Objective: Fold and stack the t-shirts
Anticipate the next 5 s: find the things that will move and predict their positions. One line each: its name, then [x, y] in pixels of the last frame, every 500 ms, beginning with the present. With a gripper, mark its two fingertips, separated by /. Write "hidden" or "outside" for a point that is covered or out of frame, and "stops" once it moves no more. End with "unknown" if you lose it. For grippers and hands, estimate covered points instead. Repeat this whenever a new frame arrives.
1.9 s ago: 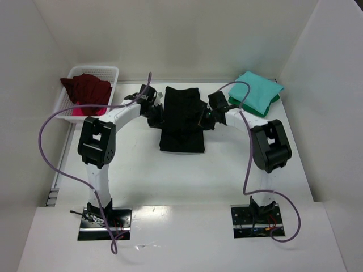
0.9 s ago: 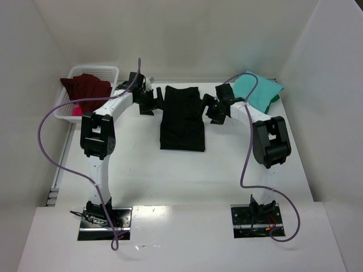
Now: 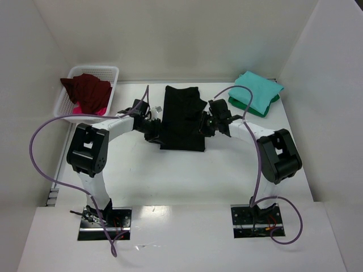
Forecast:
black t-shirt: [183, 119] [181, 121] [181, 121] [181, 121] [181, 120] [181, 120] [181, 120] [181, 120] [181, 120] [179, 122] [177, 131]
robot's left gripper: [165, 144]/[167, 143] [161, 151]/[165, 150] [163, 122]/[167, 120] [165, 131]/[165, 131] [166, 124]/[166, 124] [158, 115]/[169, 113] [152, 146]/[163, 143] [154, 147]/[163, 144] [158, 146]/[162, 144] [159, 150]/[159, 150] [159, 160]/[159, 160]
robot's right gripper: [192, 133]/[196, 134] [193, 137]/[197, 138] [194, 127]/[195, 128] [194, 131]/[194, 131] [194, 129]/[194, 129] [195, 115]/[205, 119] [202, 144]/[213, 149] [196, 150]/[205, 153] [196, 150]/[198, 151] [196, 152]/[196, 152] [201, 156]/[201, 156]

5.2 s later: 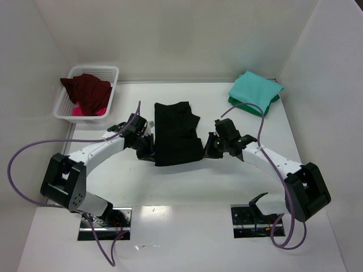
black t-shirt: [176, 135] [175, 129] [172, 124] [171, 118] [171, 117] [171, 117] [171, 117] [171, 117] [171, 117] [174, 114] [177, 109]
robot's left gripper: [158, 161]/[158, 161] [160, 135]/[160, 135] [156, 119]/[156, 119] [150, 107]/[157, 103] [148, 90]/[158, 86] [161, 117]/[161, 117] [149, 115]/[160, 112] [140, 110]/[155, 106] [138, 107]/[153, 105] [138, 113]/[153, 110] [136, 116]/[151, 113]
robot's right gripper: [201, 156]/[201, 156] [196, 134]/[196, 134] [188, 117]/[188, 117] [185, 103]/[189, 104] [186, 93]/[190, 94] [187, 113]/[189, 114] [188, 110]/[192, 111] [187, 109]/[201, 112] [183, 115]/[196, 118] [179, 113]/[190, 116] [181, 116]/[181, 116]

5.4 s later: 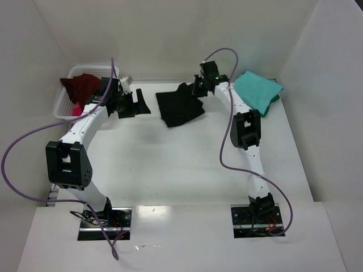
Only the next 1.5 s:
black t-shirt: [180, 105] [237, 87] [250, 83] [253, 91]
robot's right gripper: [191, 96]/[191, 96] [248, 79]/[248, 79] [264, 74]/[264, 74] [272, 90]/[272, 90]

